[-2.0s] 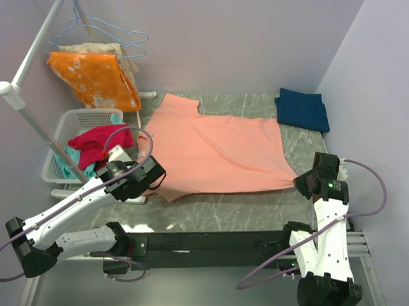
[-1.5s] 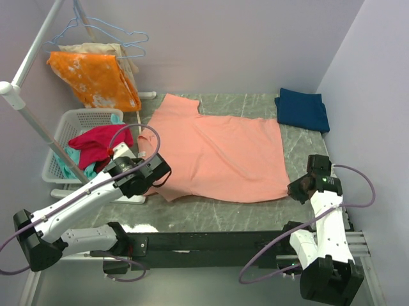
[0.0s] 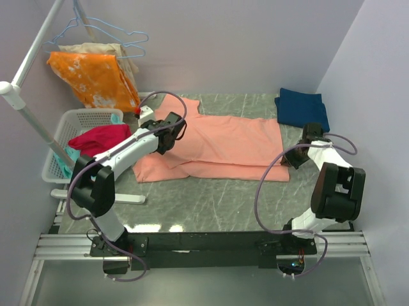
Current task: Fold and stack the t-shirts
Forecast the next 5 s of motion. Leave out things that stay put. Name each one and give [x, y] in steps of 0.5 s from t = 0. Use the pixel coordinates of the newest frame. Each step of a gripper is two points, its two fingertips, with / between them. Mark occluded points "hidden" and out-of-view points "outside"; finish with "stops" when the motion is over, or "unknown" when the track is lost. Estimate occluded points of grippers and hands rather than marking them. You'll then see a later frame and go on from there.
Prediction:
salmon pink t-shirt: [207, 145] [207, 145] [207, 145] [207, 145] [207, 146] [209, 149] [210, 152] stops
robot's left gripper: [147, 144]/[147, 144] [145, 140]/[153, 134] [142, 154]/[150, 149] [146, 169]/[150, 167] [142, 181]/[146, 179] [137, 186]/[142, 184] [134, 187]/[139, 184] [146, 170]/[150, 168] [167, 175]/[174, 172] [173, 173]/[176, 172] [174, 173]/[174, 173]
robot's right gripper: [282, 163]/[282, 163] [278, 147]/[284, 155] [258, 155]/[266, 160] [256, 171]/[264, 176] [260, 172]/[264, 176] [270, 178]/[272, 181] [281, 187]/[283, 189] [281, 171]/[286, 175] [273, 172]/[278, 176] stops

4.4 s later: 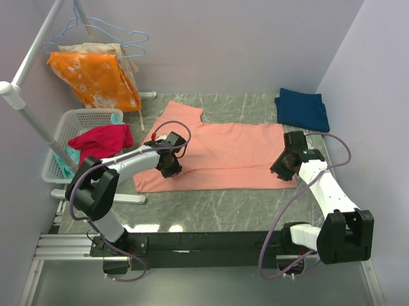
robot's left gripper: [172, 175]/[176, 173] [174, 173]/[174, 173] [173, 168]/[173, 168] [166, 160]/[168, 159] [146, 159]/[148, 158] [142, 162]/[144, 160] [141, 162]/[142, 160] [139, 161]/[141, 160] [140, 162]/[142, 161] stops
robot's right gripper: [273, 172]/[278, 176] [272, 173]/[277, 176] [272, 174]/[277, 177] [242, 164]/[252, 168] [191, 168]/[198, 167] [180, 175]/[185, 173] [170, 176]/[177, 173] [172, 176]/[176, 174] [175, 174]/[177, 173] [178, 171]/[178, 171] [185, 153]/[185, 153]

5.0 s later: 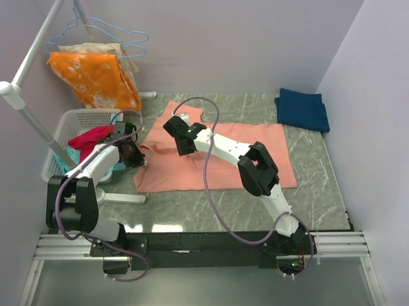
robot's left gripper: [142, 164]/[142, 164] [144, 164]/[145, 163] [149, 148]/[152, 146] [159, 114]/[163, 112] [162, 106]/[170, 103] [164, 105]/[173, 104] [162, 105]/[171, 104] [168, 105]/[175, 105] [169, 105]/[171, 105] [163, 104]/[174, 104] [169, 105]/[179, 105]
robot's right gripper: [186, 152]/[186, 152] [186, 147]/[192, 146] [213, 134]/[220, 135] [234, 120]/[239, 121] [236, 119]/[241, 120] [234, 119]/[238, 120] stops

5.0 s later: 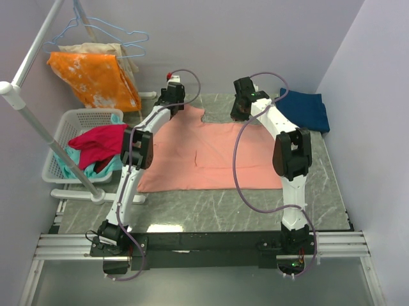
salmon pink t-shirt: [210, 153] [210, 153] [210, 153] [210, 153] [210, 153] [210, 153] [210, 153] [211, 153] [212, 155] [213, 161] [214, 163]
robot's left gripper: [169, 105]/[178, 105] [170, 108]/[178, 107] [167, 109]/[174, 108] [167, 108]/[168, 108] [164, 109]/[175, 107] [159, 112]/[169, 111] [156, 161]/[166, 158] [159, 171]/[174, 166] [161, 176]/[177, 173] [161, 186]/[178, 182] [161, 181]/[179, 178]
robot's right gripper: [235, 120]/[235, 120] [234, 117]/[235, 117] [234, 116]/[234, 116] [234, 117]/[234, 117] [235, 117]/[237, 118] [245, 137]/[249, 138] [254, 164]/[259, 166] [253, 172]/[258, 174] [255, 173]/[259, 175] [265, 184]/[269, 186] [270, 185]/[273, 187]

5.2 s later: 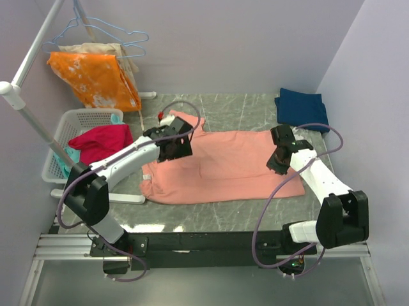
robot's left gripper: [166, 159]/[185, 154] [161, 126]/[177, 122] [162, 114]/[177, 110] [163, 114]/[177, 111] [166, 114]/[174, 112] [167, 113]/[171, 112] [169, 112]/[170, 112] [172, 106]/[172, 106] stops
robot's right gripper: [272, 169]/[276, 171] [267, 155]/[270, 157] [261, 152]/[265, 154] [259, 147]/[262, 149] [259, 148]/[262, 149] [259, 148]/[261, 149] [259, 148]/[261, 149] [266, 136]/[268, 138] [281, 132]/[284, 134] [287, 132]/[291, 135] [286, 131]/[289, 134]

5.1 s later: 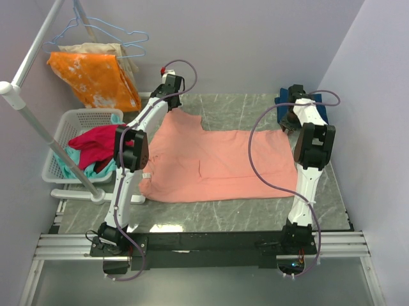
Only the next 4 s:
salmon pink t-shirt: [214, 162] [214, 162] [214, 162] [214, 162] [215, 162] [215, 162] [215, 162] [216, 167] [216, 171]
robot's left gripper: [172, 104]/[172, 104] [172, 105]/[172, 105] [172, 105]/[172, 105] [172, 105]/[172, 105] [169, 93]/[169, 93] [164, 100]/[164, 100] [158, 109]/[158, 109] [159, 138]/[159, 138] [154, 147]/[154, 147]
robot's right gripper: [285, 132]/[289, 134] [283, 126]/[288, 129] [282, 130]/[287, 134] [285, 132]/[285, 132] [288, 130]/[288, 130] [292, 131]/[292, 131] [292, 144]/[292, 144] [295, 162]/[295, 162] [297, 168]/[297, 168]

